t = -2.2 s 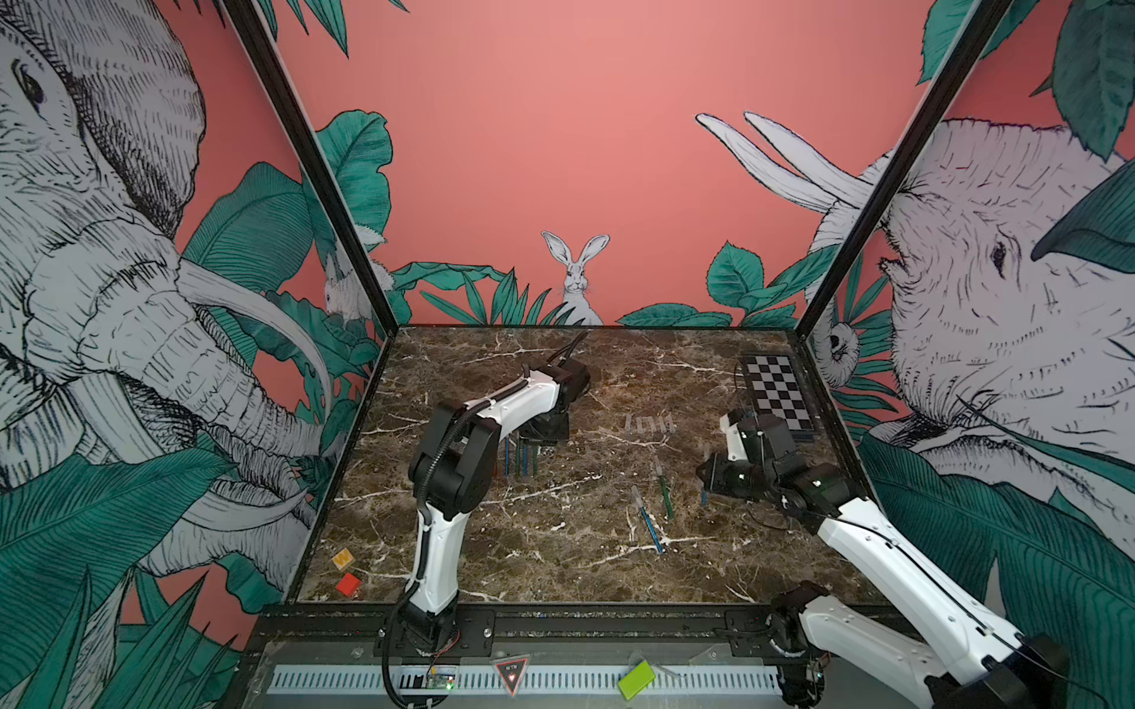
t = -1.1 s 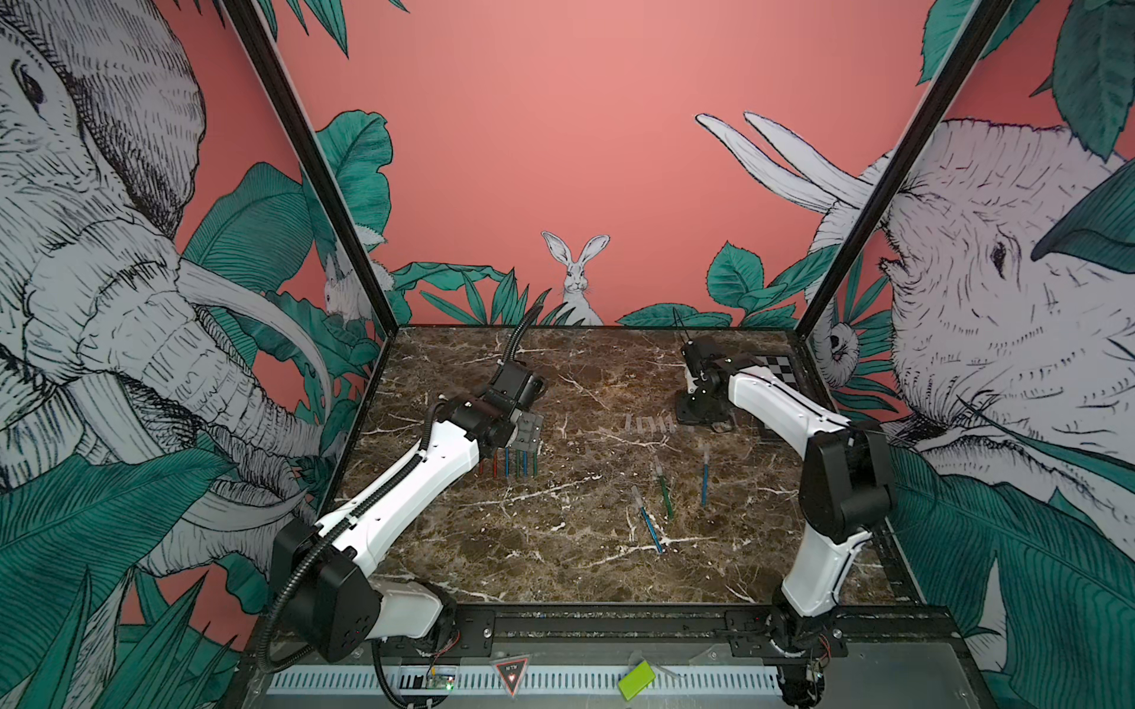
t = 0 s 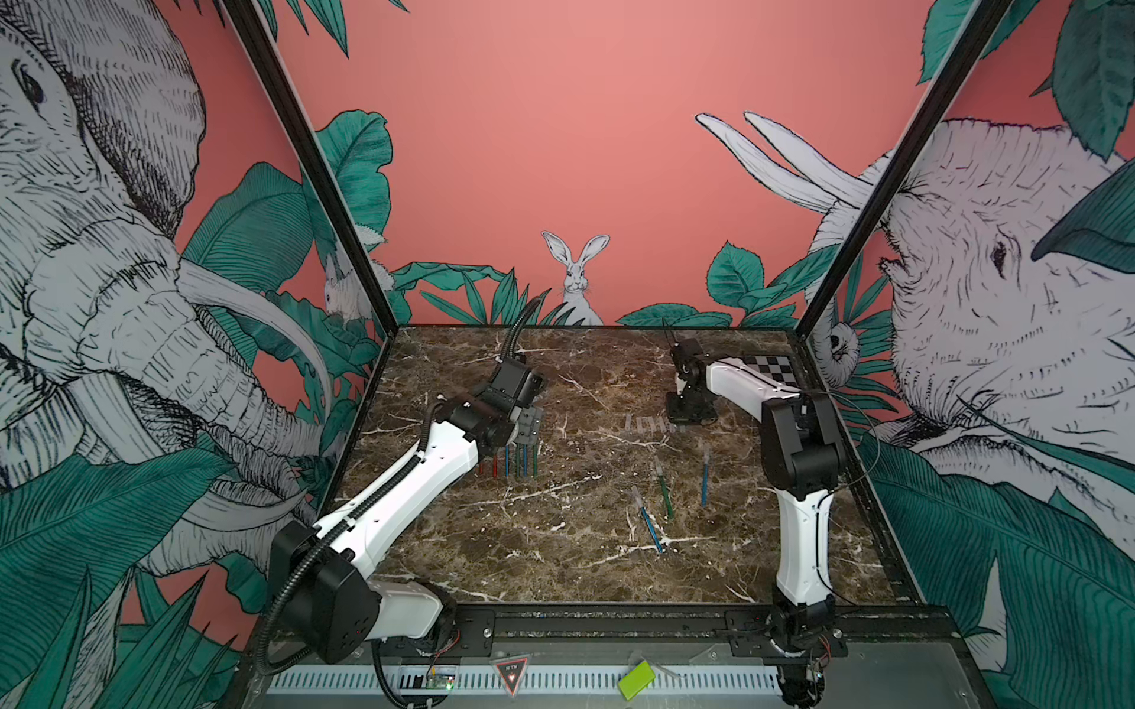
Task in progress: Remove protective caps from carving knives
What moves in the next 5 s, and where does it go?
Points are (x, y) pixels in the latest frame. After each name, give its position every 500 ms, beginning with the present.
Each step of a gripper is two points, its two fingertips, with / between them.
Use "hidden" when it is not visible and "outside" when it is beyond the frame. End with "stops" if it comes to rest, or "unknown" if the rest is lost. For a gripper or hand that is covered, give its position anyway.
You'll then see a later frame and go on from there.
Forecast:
robot's left gripper: (485, 410)/(526, 419) (485, 410)/(526, 419) (485, 410)/(526, 419) (484, 410)/(525, 418) (484, 410)/(525, 419) (494, 418)/(535, 424) (542, 469)/(581, 464) stops
robot's right gripper: (678, 423)/(682, 423) (677, 422)/(681, 422) (677, 421)/(681, 421) (675, 420)/(684, 420) (676, 420)/(687, 420) (683, 394)/(715, 397) (695, 465)/(739, 473) (668, 515)/(691, 511) (648, 527)/(662, 521) (649, 528)/(658, 524) (648, 527)/(653, 525)

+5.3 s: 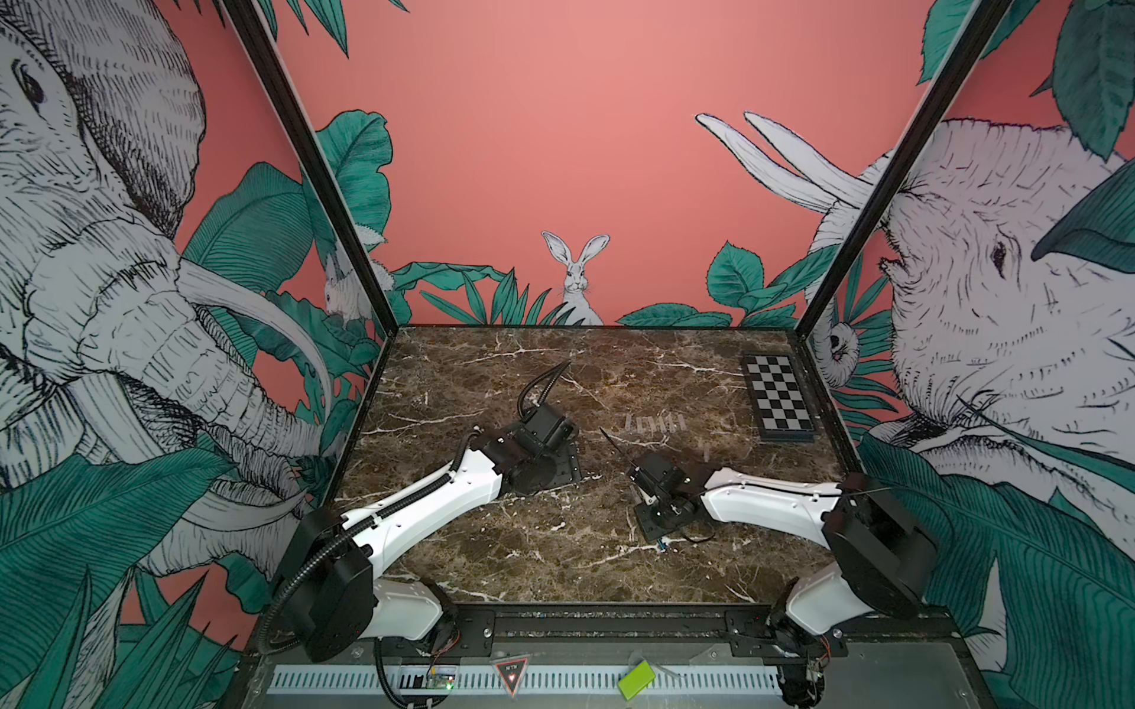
robot's left gripper: (539, 479)/(576, 469) (560, 484)/(592, 468) (580, 492)/(609, 474) (596, 493)/(619, 478) (608, 486)/(618, 480) (611, 486)/(619, 481) (615, 488)/(622, 483) stops

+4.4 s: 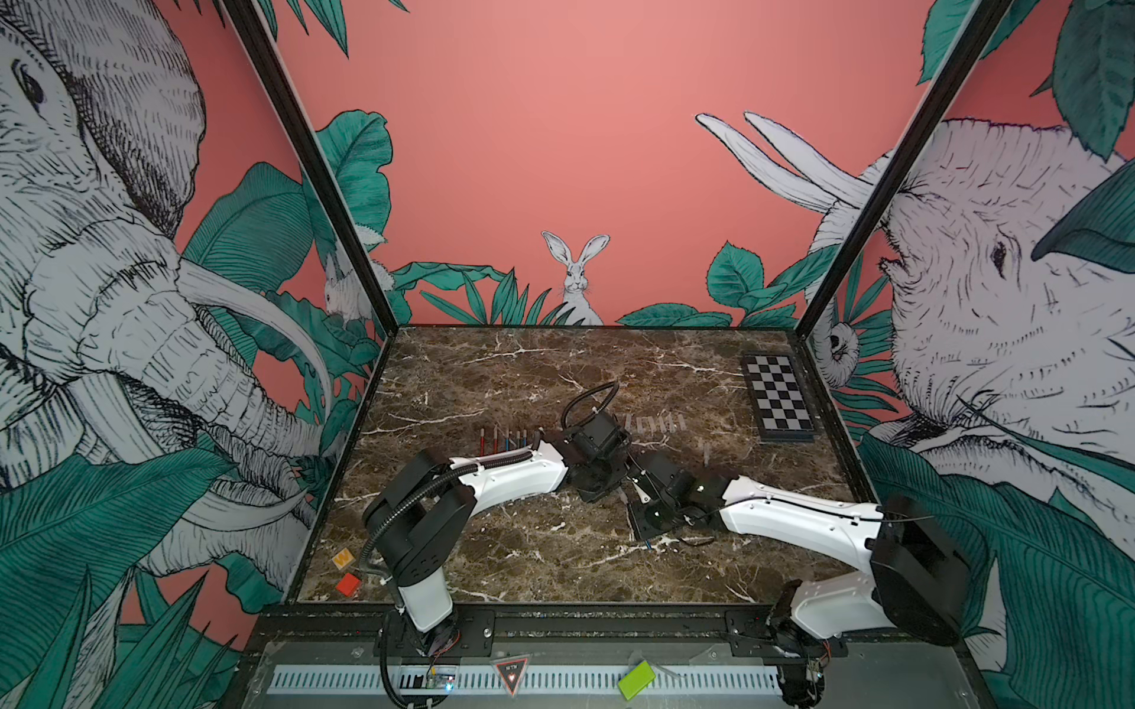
robot's left gripper: (618, 485)/(620, 484) (620, 483)/(622, 482) (618, 481)/(620, 480) (606, 469)/(608, 467) (602, 461)/(604, 459) (602, 459)/(604, 457) (588, 443)/(595, 438) (598, 463)/(613, 450) (610, 474)/(624, 461) (625, 474)/(627, 472) (619, 471)/(621, 469)
robot's right gripper: (633, 524)/(635, 523) (628, 521)/(633, 520) (630, 520)/(632, 519) (619, 511)/(622, 510) (615, 506)/(618, 505) (615, 504)/(617, 503) (628, 519)/(630, 518) (631, 514)/(634, 513) stops

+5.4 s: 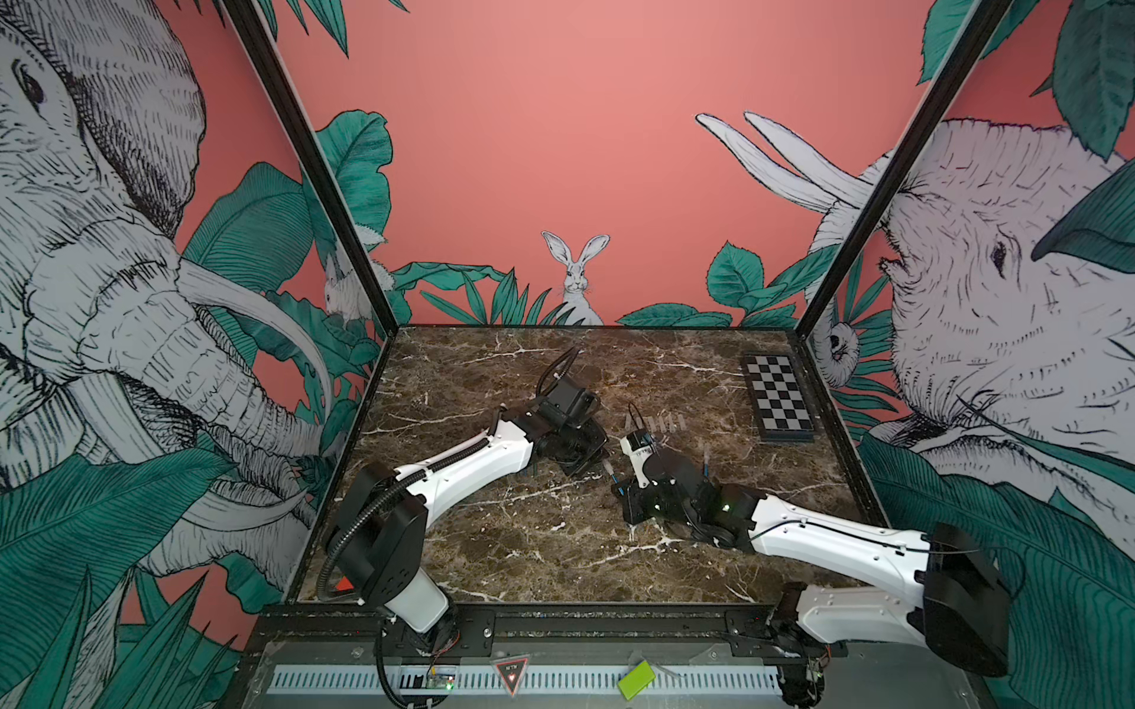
blue carving knife: (622, 493) (619, 487) (616, 486) (620, 507) (628, 539) hidden hidden hidden hidden hidden hidden
robot's left gripper: (603, 454)/(605, 452) (598, 446)/(600, 444) (596, 446)/(598, 444) (590, 447)/(593, 445) (556, 392)/(558, 390) (516, 407)/(518, 406) (468, 445)/(471, 444) (453, 448)/(456, 448) stops
robot's right gripper: (613, 494)/(615, 493) (610, 486)/(612, 485) (609, 487)/(611, 486) (604, 491)/(606, 490) (646, 560)/(648, 559) (645, 522)/(647, 521) (587, 476)/(590, 476) (552, 462)/(555, 461) (545, 454)/(548, 454) stops

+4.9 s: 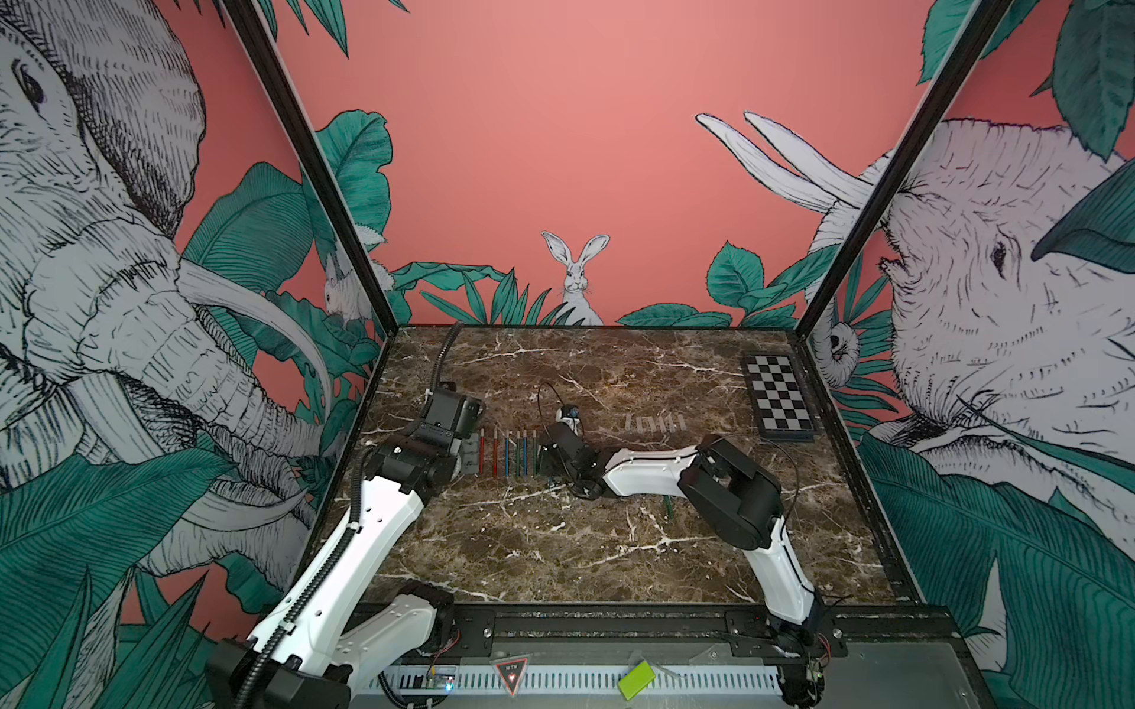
robot's right gripper: (546, 452)/(547, 452) (543, 448)/(544, 448) (546, 447)/(547, 448) (548, 448)/(553, 450) (548, 452)/(558, 455) (535, 452)/(546, 454) (536, 444)/(547, 446) (531, 441)/(543, 443) stops

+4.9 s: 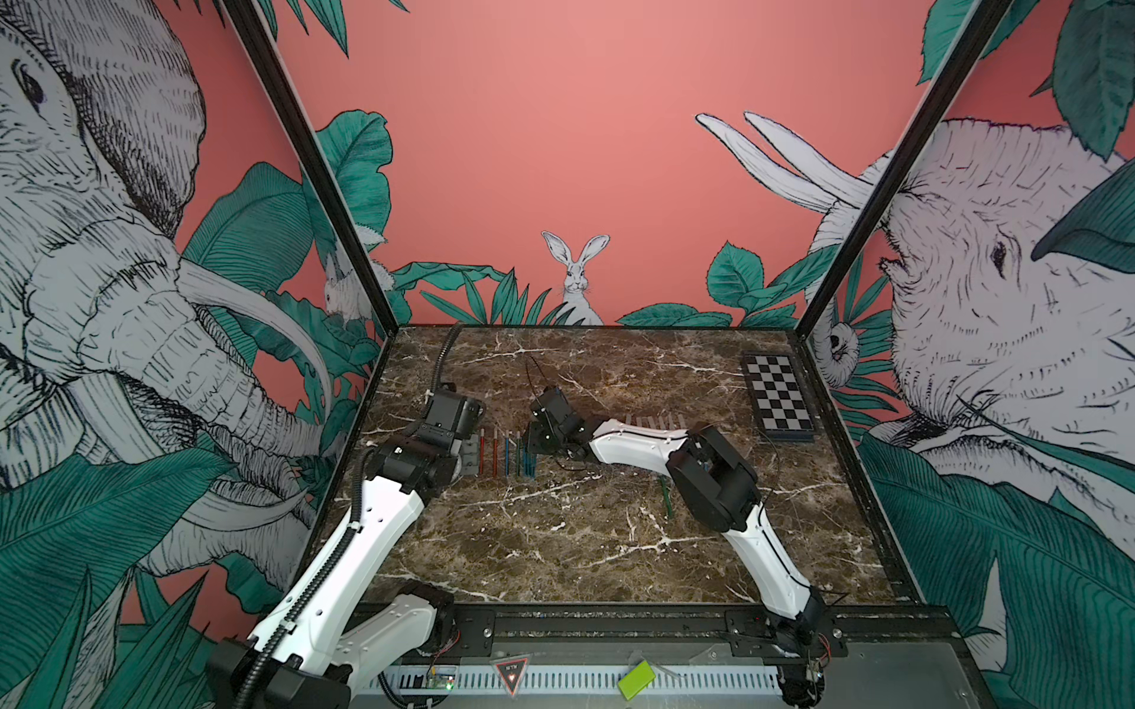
translucent protective cap: hidden hidden hidden (587, 413) (597, 416) (605, 418) (611, 420) stops
robot's left gripper: (449, 449)/(453, 449) (456, 450)/(459, 450) (543, 418)/(546, 419) (592, 399)/(594, 400) (605, 406)/(608, 406) (612, 409)/(614, 409) (613, 409)/(615, 409) (617, 408)/(619, 409) (617, 409)/(625, 409) (588, 393)/(610, 389) (583, 440)/(608, 424)
robot's right gripper: (522, 438)/(537, 440) (540, 419)/(579, 419) (654, 452)/(701, 449) (671, 498)/(707, 490) (663, 504)/(682, 500) (661, 504)/(675, 502) (663, 505)/(670, 504) (661, 504)/(663, 503) (657, 507)/(659, 507) (653, 498)/(654, 498) (637, 503)/(638, 502)

